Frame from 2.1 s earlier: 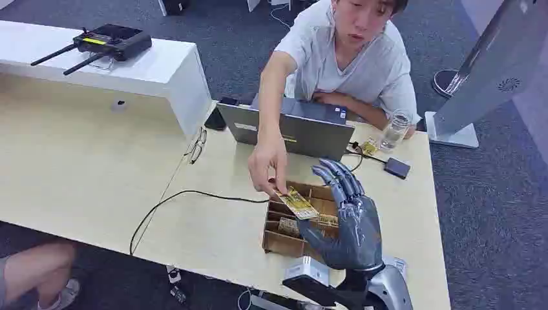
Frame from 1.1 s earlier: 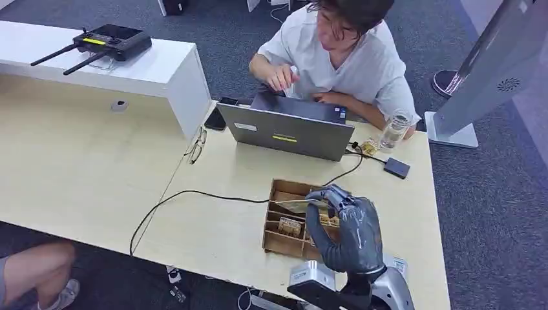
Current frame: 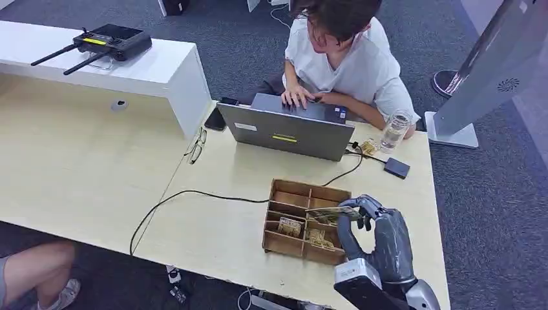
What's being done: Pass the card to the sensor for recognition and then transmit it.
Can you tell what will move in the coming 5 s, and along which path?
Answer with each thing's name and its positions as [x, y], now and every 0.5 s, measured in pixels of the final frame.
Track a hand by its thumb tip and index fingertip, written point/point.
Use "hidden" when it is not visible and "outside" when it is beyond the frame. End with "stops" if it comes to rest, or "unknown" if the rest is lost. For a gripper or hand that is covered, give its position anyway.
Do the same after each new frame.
yellow printed card: [332, 214] [364, 239] [370, 256] [372, 259] [378, 262] [385, 268] [391, 275] [393, 281] stops
grey robot hand: [343, 218]/[339, 206] [375, 239]/[372, 229] [382, 253]/[379, 245] [385, 256]/[383, 247] [391, 259]/[388, 250] [398, 264]/[395, 255] [404, 270]/[401, 261] [406, 275]/[404, 265] stops

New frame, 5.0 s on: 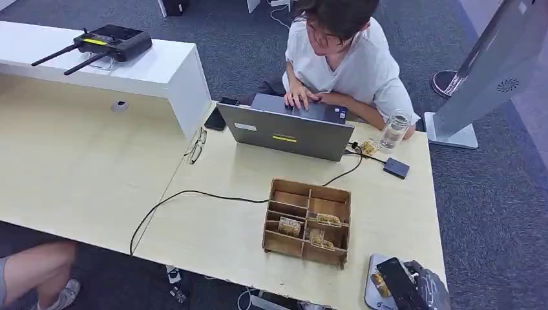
yellow printed card: [391, 281] [391, 268] [387, 255] [382, 223] [366, 192] [344, 160] [301, 122] [293, 63] hidden [315, 89] [314, 89]
grey robot hand: [405, 275]/[402, 265] [405, 264]/[402, 255] [401, 253]/[399, 244] [396, 223]/[392, 212] [380, 193]/[377, 182] [355, 167]/[357, 149] [307, 169]/[329, 121] [295, 180]/[332, 112] [286, 196]/[319, 127] [277, 218]/[301, 150] [281, 229]/[299, 164]
human hand on the left: [319, 99]/[307, 109] [319, 100]/[307, 110] [321, 101]/[308, 111] [299, 75]/[290, 78] [328, 117]/[314, 132] [331, 151]/[326, 172] [293, 114]/[296, 131] [299, 74]/[297, 80] [318, 88]/[315, 92] [313, 90]/[307, 98] [312, 96]/[301, 108]

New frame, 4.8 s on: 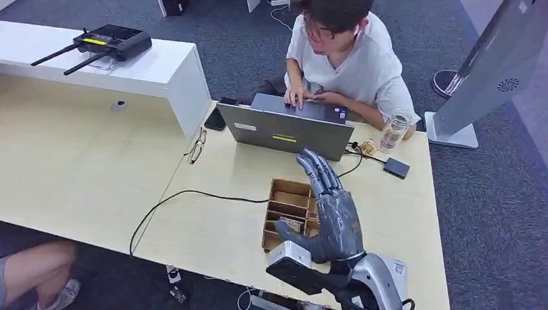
grey robot hand: [279, 224]/[298, 158] [283, 237]/[300, 175] [290, 243]/[302, 192] [302, 235]/[306, 208] [306, 234]/[307, 212] [308, 234]/[309, 212] [313, 232]/[313, 215] [317, 230]/[315, 218] [316, 233]/[313, 215] [319, 233]/[317, 213] [321, 234]/[319, 213]
human hand on the left: [312, 96]/[301, 108] [312, 96]/[302, 107] [312, 95]/[302, 106] [311, 93]/[301, 103] [318, 92]/[314, 100] [321, 92]/[315, 99] stops

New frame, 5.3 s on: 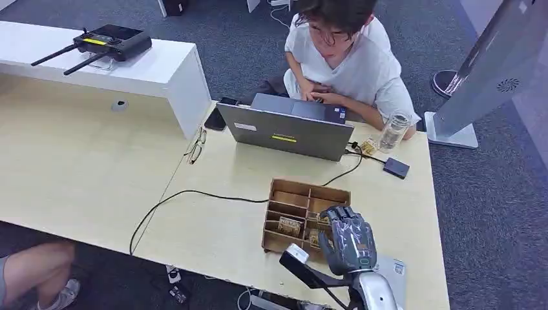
grey robot hand: [321, 235]/[319, 215] [322, 235]/[320, 215] [322, 232]/[321, 216] [321, 229]/[321, 218] [320, 233]/[321, 223] [316, 248]/[320, 228] [309, 264]/[324, 214] [312, 263]/[323, 216] [315, 262]/[323, 219] [317, 261]/[323, 221] [319, 260]/[325, 221]
human hand on the left: [322, 88]/[313, 100] [323, 89]/[313, 100] [322, 88]/[313, 100] [321, 88]/[314, 100] [321, 88]/[314, 100] [320, 90]/[311, 100] [310, 93]/[305, 99] stops

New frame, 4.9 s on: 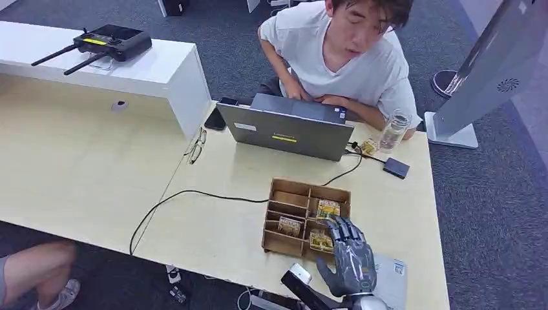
yellow hotel card: [328, 211] [328, 211] [328, 217] [329, 224] [329, 228] [328, 227] [334, 224] [345, 218] [349, 213] [349, 203] [347, 200]
grey robot hand: [319, 260]/[325, 221] [319, 259]/[325, 223] [322, 252]/[325, 227] [324, 245]/[325, 232] [326, 240]/[325, 236] [328, 239]/[327, 233] [338, 232]/[340, 224] [354, 227]/[357, 220] [358, 223]/[362, 215] [357, 213]/[361, 205] [355, 210]/[360, 201]
human hand on the left: [308, 94]/[302, 100] [307, 94]/[301, 100] [308, 95]/[302, 101] [309, 95]/[302, 101] [309, 94]/[301, 100] [306, 82]/[299, 90] [305, 66]/[301, 75] [319, 99]/[310, 110] [334, 167]/[322, 183] [330, 186]/[330, 199] [329, 182]/[330, 195]

